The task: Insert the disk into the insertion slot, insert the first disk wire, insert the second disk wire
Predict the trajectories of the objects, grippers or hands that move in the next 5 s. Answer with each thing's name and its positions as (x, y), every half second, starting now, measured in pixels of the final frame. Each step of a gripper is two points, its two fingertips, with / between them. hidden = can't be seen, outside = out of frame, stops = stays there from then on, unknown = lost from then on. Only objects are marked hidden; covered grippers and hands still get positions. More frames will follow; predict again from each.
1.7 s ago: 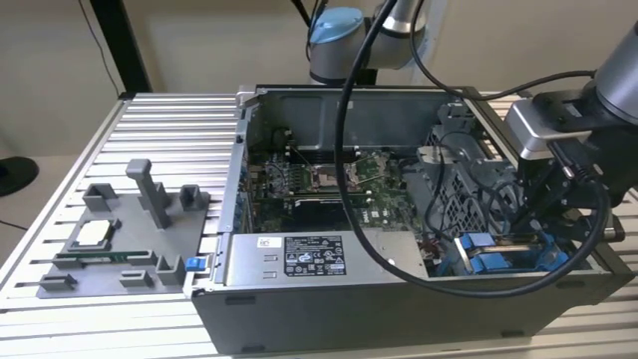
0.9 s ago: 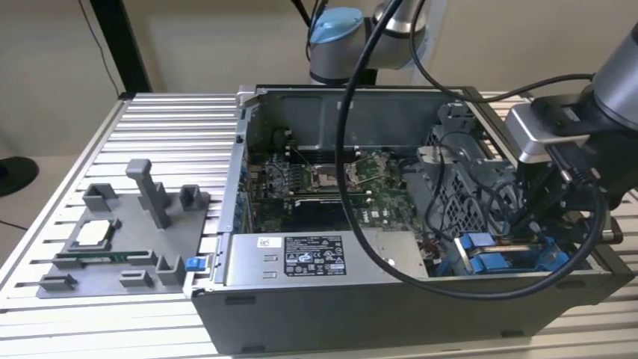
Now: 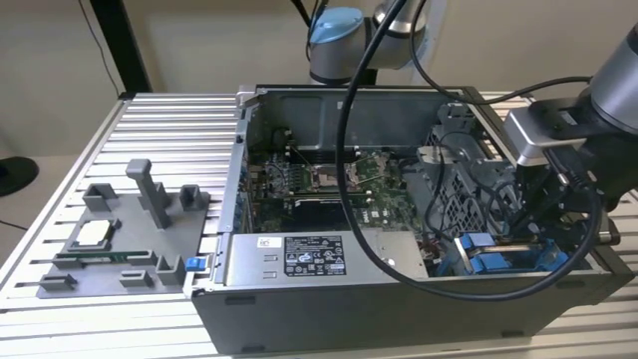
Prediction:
gripper: (525, 226)/(525, 226) (525, 226)/(525, 226) (523, 226)/(523, 226) (522, 226)/(522, 226) (522, 226)/(522, 226) (522, 227)/(522, 227) (521, 229)/(521, 229) (519, 231)/(519, 231) (518, 233)/(518, 233) (514, 223)/(524, 241) (506, 199)/(541, 262)

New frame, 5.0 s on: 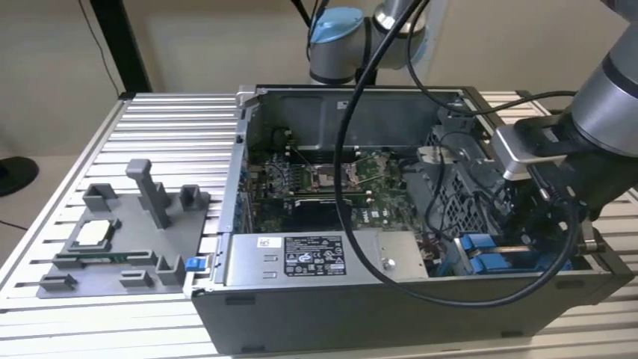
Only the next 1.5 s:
gripper: (506, 199)/(541, 262) (511, 192)/(547, 255) (519, 179)/(558, 243) (528, 166)/(570, 230)

